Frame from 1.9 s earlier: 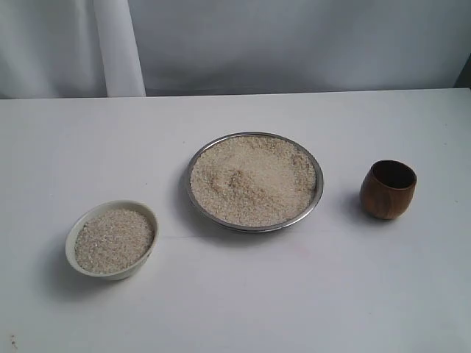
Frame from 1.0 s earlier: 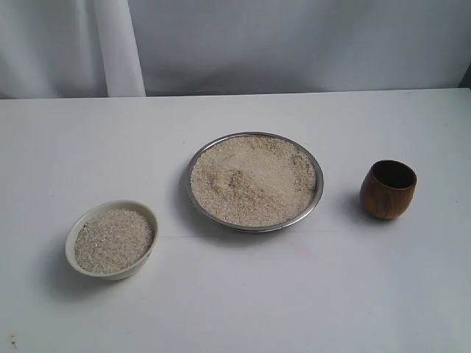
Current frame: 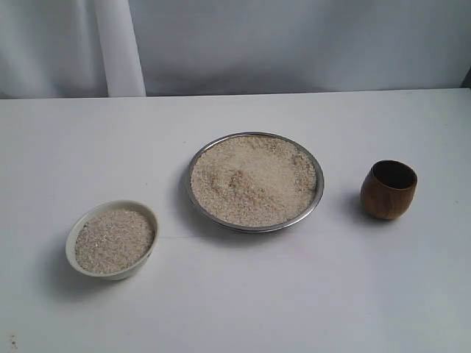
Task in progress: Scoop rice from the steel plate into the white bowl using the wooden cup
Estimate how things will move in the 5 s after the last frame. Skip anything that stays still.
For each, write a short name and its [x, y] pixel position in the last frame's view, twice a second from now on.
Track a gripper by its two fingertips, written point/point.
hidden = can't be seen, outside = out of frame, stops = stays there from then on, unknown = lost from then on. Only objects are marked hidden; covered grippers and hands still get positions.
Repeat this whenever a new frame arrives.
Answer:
robot's right gripper: outside outside outside outside outside [465, 92]/[465, 92] [442, 97]/[442, 97] [437, 105]/[458, 103] [417, 150]/[469, 148] [397, 183]/[443, 175] [387, 186]/[431, 176]

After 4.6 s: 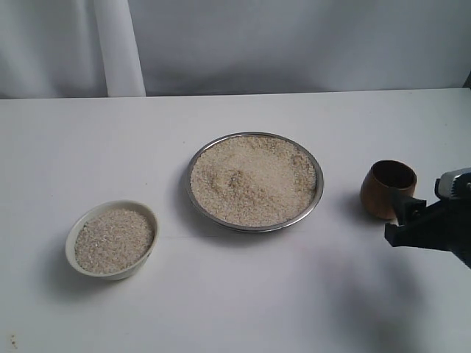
robot's right gripper: [392, 189]/[437, 180] [386, 185]/[430, 175] [380, 188]/[451, 176] [367, 214]/[431, 202] [359, 189]/[422, 175] [358, 204]/[418, 191] [354, 182]/[415, 170] [354, 186]/[413, 176] [355, 177]/[397, 168] stops

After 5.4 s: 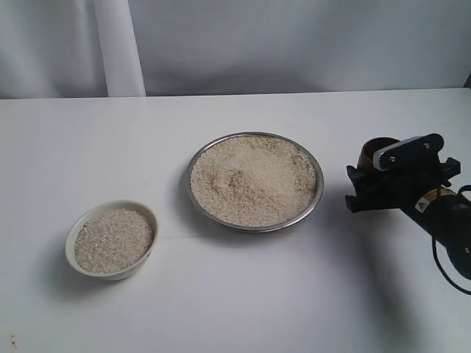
wooden cup: [383, 167] [370, 104] [326, 76] [308, 112] [290, 149] [278, 172] [275, 174] [270, 176] [263, 176] [257, 175] [253, 175]
robot's right gripper: [352, 166]/[394, 149] [342, 118]/[384, 88] [323, 96]/[344, 43] [333, 119]/[326, 69] [327, 150]/[308, 109] [320, 166]/[301, 126] [310, 178]/[291, 140] [300, 183]/[283, 144] [285, 187]/[272, 147] [274, 192]/[263, 151] [262, 195]/[261, 153]

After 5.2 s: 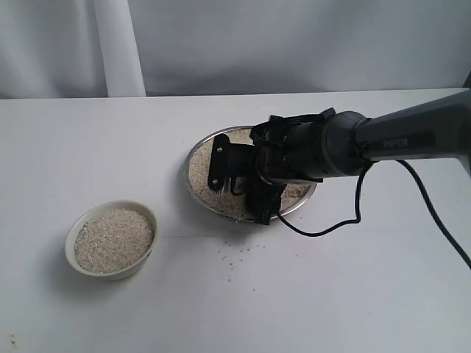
wooden cup: [252, 176] [249, 175] [250, 169] [247, 140] [235, 128] [207, 139] [176, 159] [147, 177] [146, 182] stops
robot's right gripper: [260, 194]/[264, 152] [248, 194]/[260, 154] [243, 185]/[264, 150] [239, 155]/[263, 119] [223, 139]/[249, 103] [186, 154]/[210, 113] [150, 150]/[163, 100] [152, 186]/[149, 135] [145, 199]/[133, 148] [162, 195]/[139, 151] [153, 194]/[125, 152]

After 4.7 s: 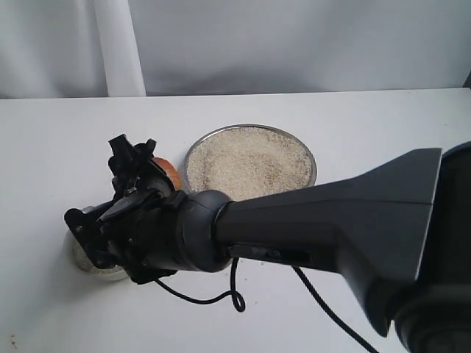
wooden cup: [153, 185] [144, 182] [135, 179] [127, 175] [120, 167] [121, 168] [140, 129] [178, 99] [232, 131] [286, 162] [276, 155]
robot's right gripper: [161, 195]/[137, 153] [154, 189]/[122, 150] [151, 185]/[111, 150] [139, 181]/[91, 150] [133, 168]/[81, 140] [132, 168]/[82, 138] [126, 181]/[97, 133] [214, 77]/[208, 13] [275, 115]/[263, 68] [322, 148]/[298, 114] [310, 144]/[286, 113]

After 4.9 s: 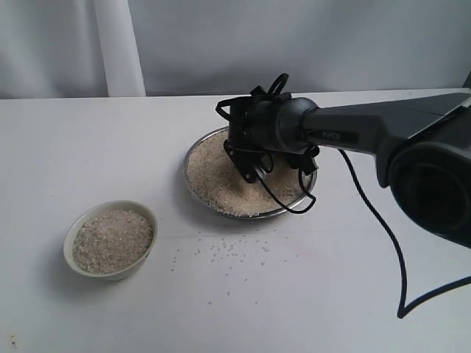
wooden cup: [278, 153] [271, 159] [264, 166] [257, 164] [246, 160] [239, 154] [237, 150] [242, 154] [240, 141] [221, 117] [173, 140]
robot's right gripper: [312, 141]/[289, 108] [298, 157]/[273, 126] [283, 169]/[260, 137] [270, 174]/[249, 140] [253, 177]/[236, 142] [246, 180]/[240, 141] [235, 181]/[233, 142] [235, 175]/[247, 138] [234, 142]/[254, 103] [202, 131]/[223, 89] [147, 157]/[167, 109]

